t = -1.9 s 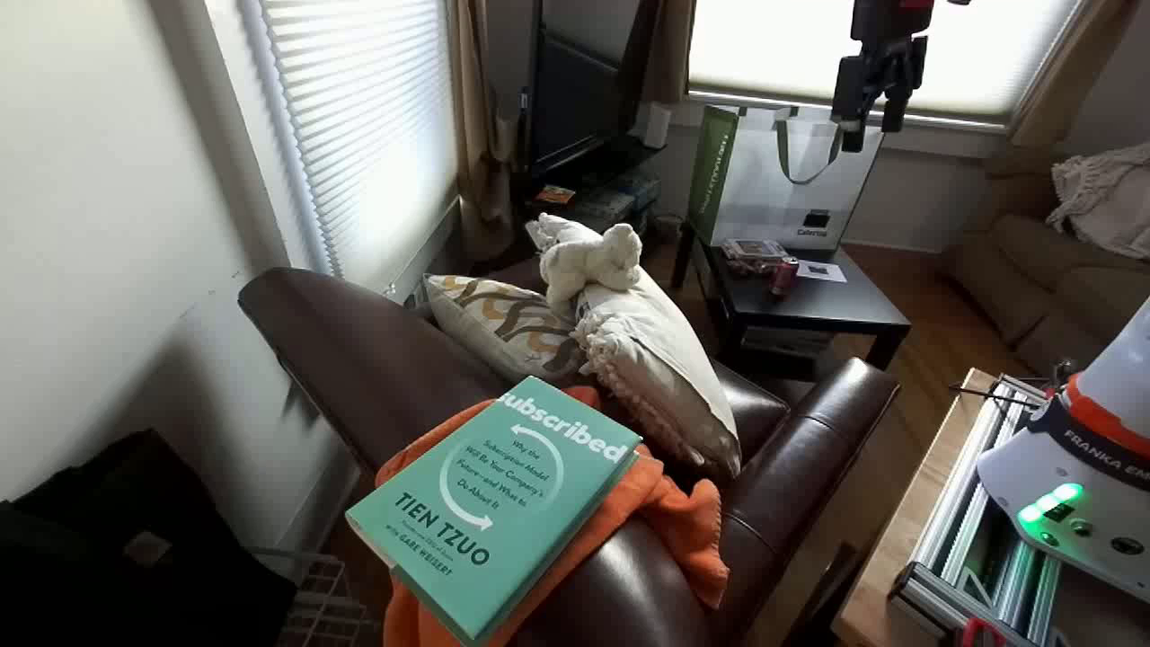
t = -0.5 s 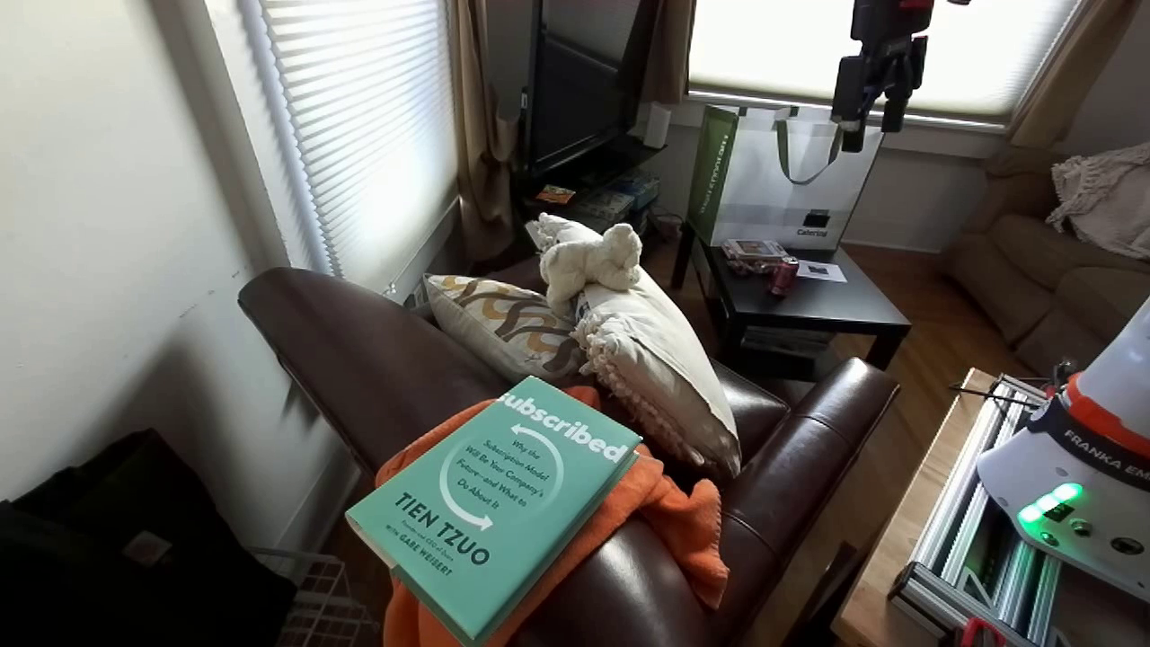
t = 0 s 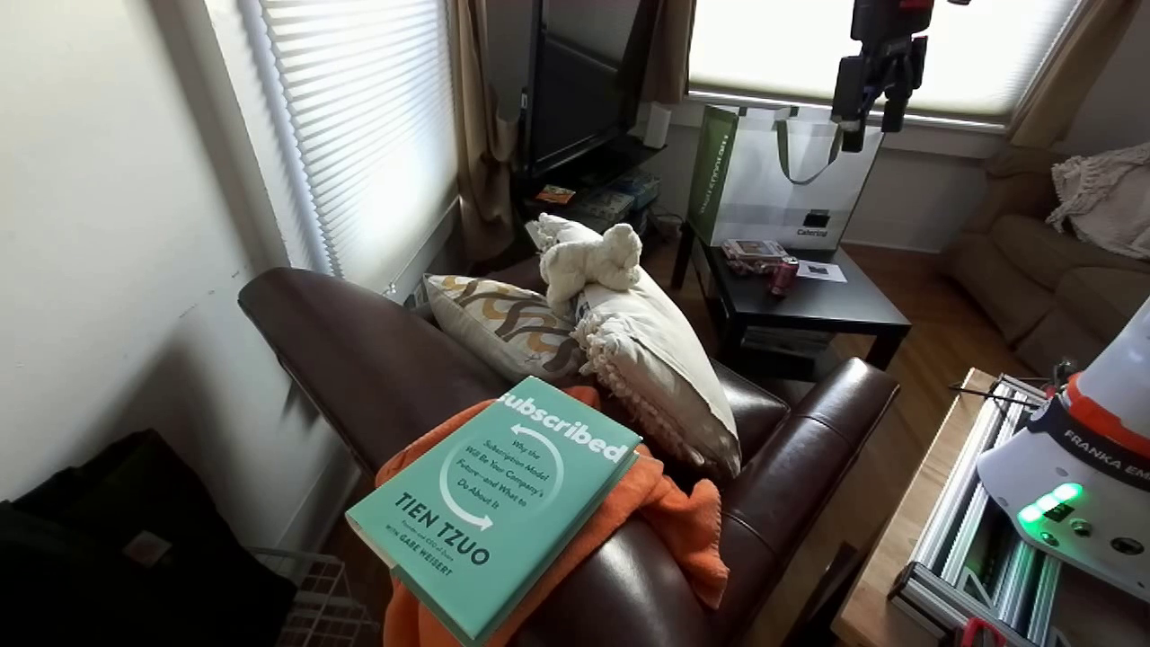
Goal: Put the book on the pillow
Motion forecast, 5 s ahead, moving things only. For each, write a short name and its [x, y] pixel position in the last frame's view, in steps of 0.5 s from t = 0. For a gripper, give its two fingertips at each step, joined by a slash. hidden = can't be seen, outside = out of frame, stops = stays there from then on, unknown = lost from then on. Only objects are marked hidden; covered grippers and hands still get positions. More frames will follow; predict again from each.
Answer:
gripper: [890, 131]/[854, 151] [890, 131]/[854, 151] [890, 131]/[854, 151] [890, 131]/[854, 151] [890, 131]/[854, 151] [890, 131]/[854, 151] [883, 130]/[848, 150] [816, 114]/[795, 141] [793, 116]/[776, 145] [734, 125]/[729, 155] [622, 168]/[635, 196]

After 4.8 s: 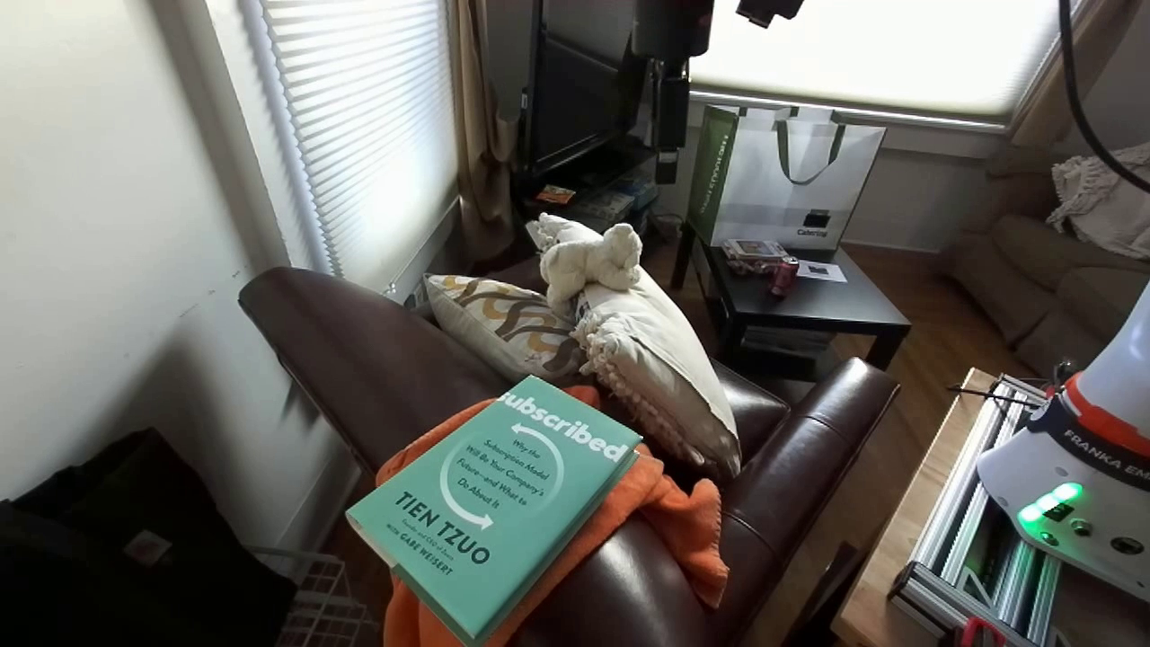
gripper: [660, 151]/[666, 181] [579, 188]/[606, 213] [570, 188]/[600, 211] [540, 200]/[575, 222] [479, 290]/[525, 303] [496, 331]/[547, 334] [510, 352]/[557, 339] [507, 395]/[536, 378] [515, 376]/[538, 354] [533, 390]/[547, 365] [532, 390]/[543, 368]

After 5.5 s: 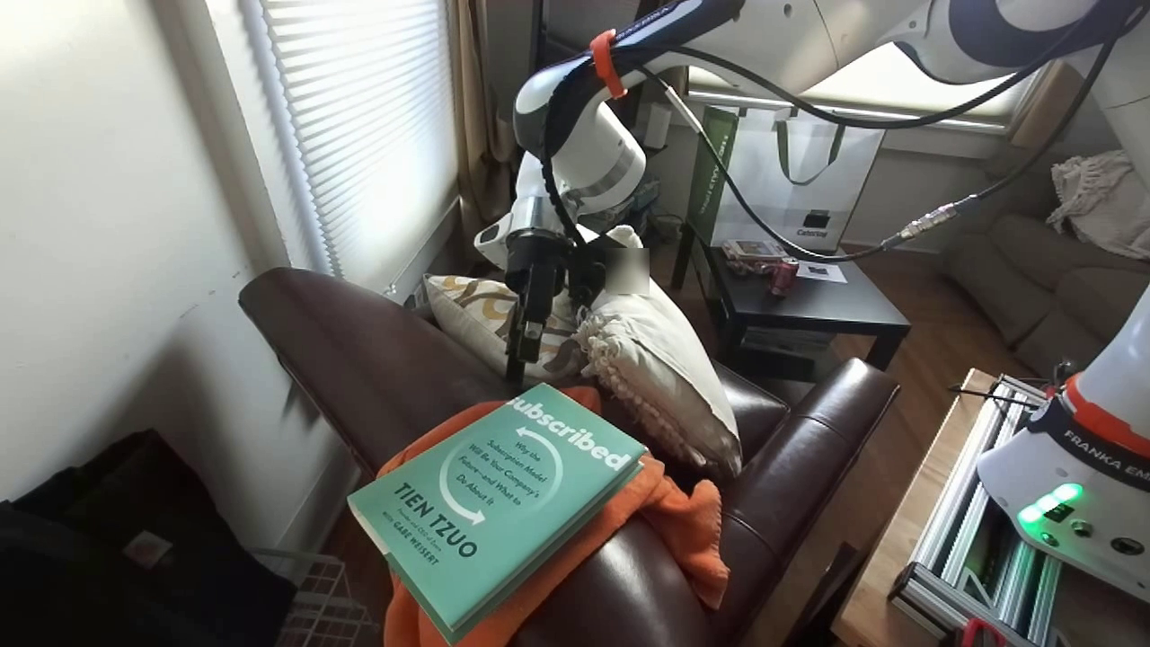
green hardcover book: [494, 500] [494, 500] [494, 500] [494, 499] [487, 485] [481, 472] [476, 447] [474, 392] [472, 337] [481, 314] [497, 313]
gripper: [517, 386]/[531, 366] [513, 380]/[526, 361] [521, 388]/[534, 364] [524, 408]/[536, 381] [549, 426]/[555, 401] [569, 420]/[570, 409] [538, 370]/[542, 358] [544, 290]/[549, 275] [554, 292]/[559, 277] [568, 302]/[571, 287] [596, 308]/[599, 292]

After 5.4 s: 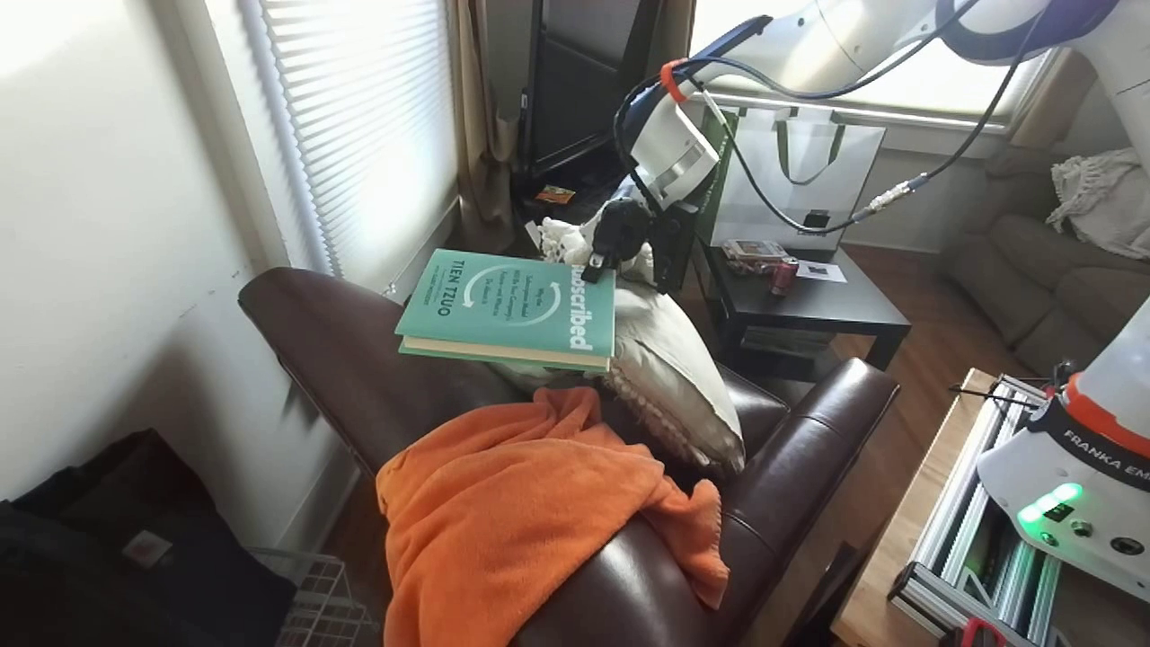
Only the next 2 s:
green hardcover book: [510, 313] [559, 292] [602, 276] [599, 295] [596, 315]
gripper: [590, 300]/[592, 286] [615, 254]/[617, 238] [691, 283]/[693, 266] [682, 293]/[682, 277] [670, 303]/[669, 288]

